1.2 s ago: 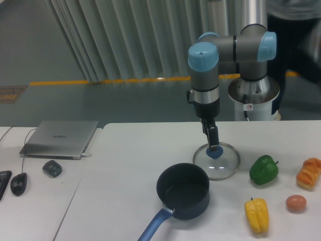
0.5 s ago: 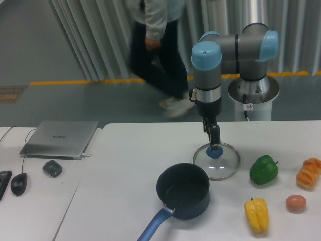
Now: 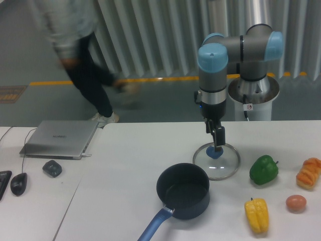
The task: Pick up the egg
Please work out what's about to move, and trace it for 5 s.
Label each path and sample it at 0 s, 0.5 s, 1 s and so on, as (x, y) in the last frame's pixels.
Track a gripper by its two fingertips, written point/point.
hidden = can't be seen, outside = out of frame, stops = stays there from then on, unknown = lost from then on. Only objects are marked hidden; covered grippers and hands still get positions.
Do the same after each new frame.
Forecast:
brown egg: (296, 203) (296, 203) (296, 203) (296, 203) (296, 203) (296, 203) (296, 203) (296, 203) (296, 203) (295, 200) (287, 189)
robot gripper: (219, 148)/(209, 133) (257, 163)/(241, 146) (299, 195)/(285, 173) (314, 214)/(299, 190) (312, 214)/(296, 191) (309, 214)/(292, 191) (306, 213)/(291, 194) (302, 212)/(291, 196) (299, 210)/(291, 198) (298, 207)/(291, 196) (290, 197)/(283, 185)

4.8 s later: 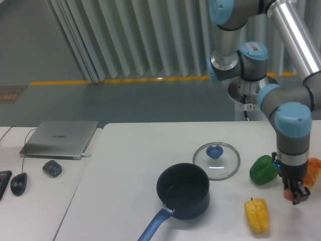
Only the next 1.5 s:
brown egg: (293, 194) (275, 181) (266, 175) (264, 175)
robot gripper: (297, 202)/(289, 190) (278, 189)/(271, 177) (269, 183)/(262, 172) (267, 183)/(260, 171)

